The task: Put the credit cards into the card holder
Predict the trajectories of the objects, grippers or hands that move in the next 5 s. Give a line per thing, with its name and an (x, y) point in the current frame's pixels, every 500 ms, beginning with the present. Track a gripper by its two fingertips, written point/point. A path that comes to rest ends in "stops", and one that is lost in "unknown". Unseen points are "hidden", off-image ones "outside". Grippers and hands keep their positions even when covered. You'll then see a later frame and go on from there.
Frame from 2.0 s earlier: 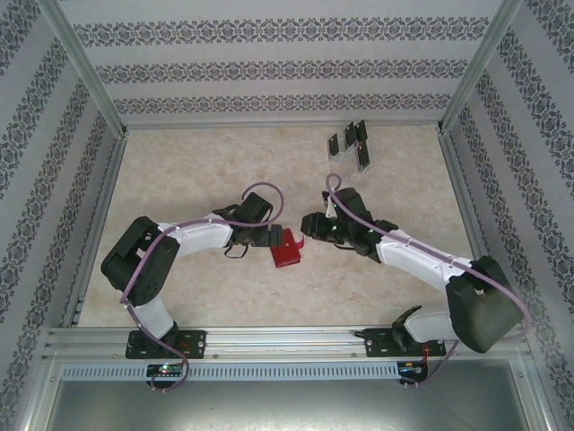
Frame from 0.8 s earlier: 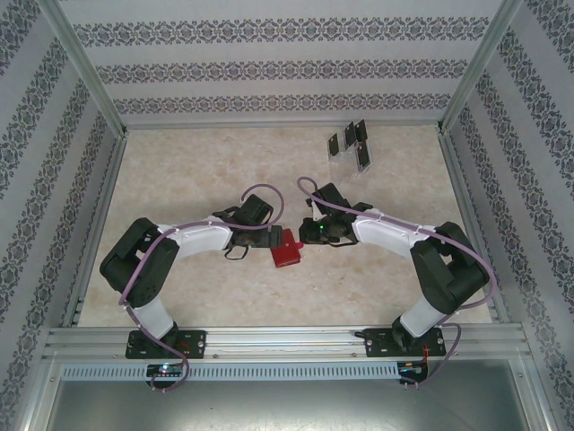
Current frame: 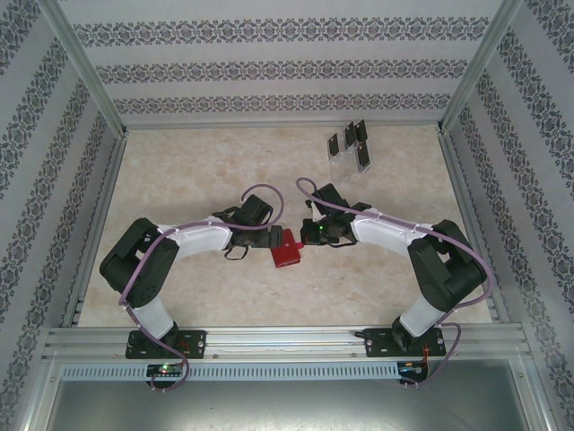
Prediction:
robot's right gripper: (304, 238)/(304, 238) (295, 238)/(295, 238) (288, 244)/(288, 244) (287, 243)/(287, 243) stops

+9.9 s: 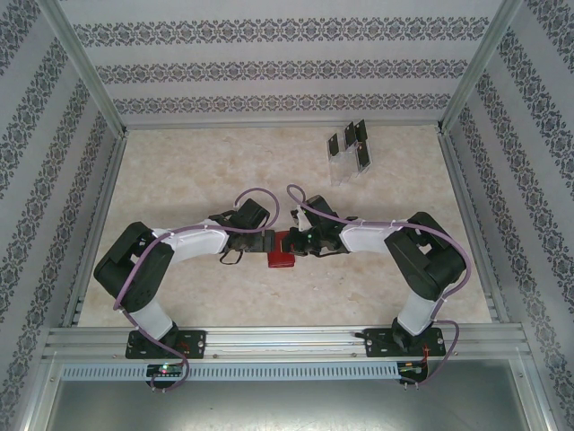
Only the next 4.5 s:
robot's left gripper: (238, 242)/(268, 243) (238, 242)/(267, 243) (238, 242)/(268, 243) (238, 242)/(268, 243) (238, 242)/(268, 243) (238, 242)/(268, 243) (243, 236)/(273, 238) (187, 193)/(222, 191) (167, 214)/(199, 214) (168, 202)/(198, 202)
robot's right gripper: (282, 249)/(282, 249) (282, 246)/(282, 247) (283, 246)/(284, 246) (282, 246)/(283, 246) (283, 247)/(283, 247) (284, 247)/(284, 247) (278, 217)/(298, 222) (369, 181)/(401, 191) (389, 209)/(421, 217) (377, 197)/(408, 201)

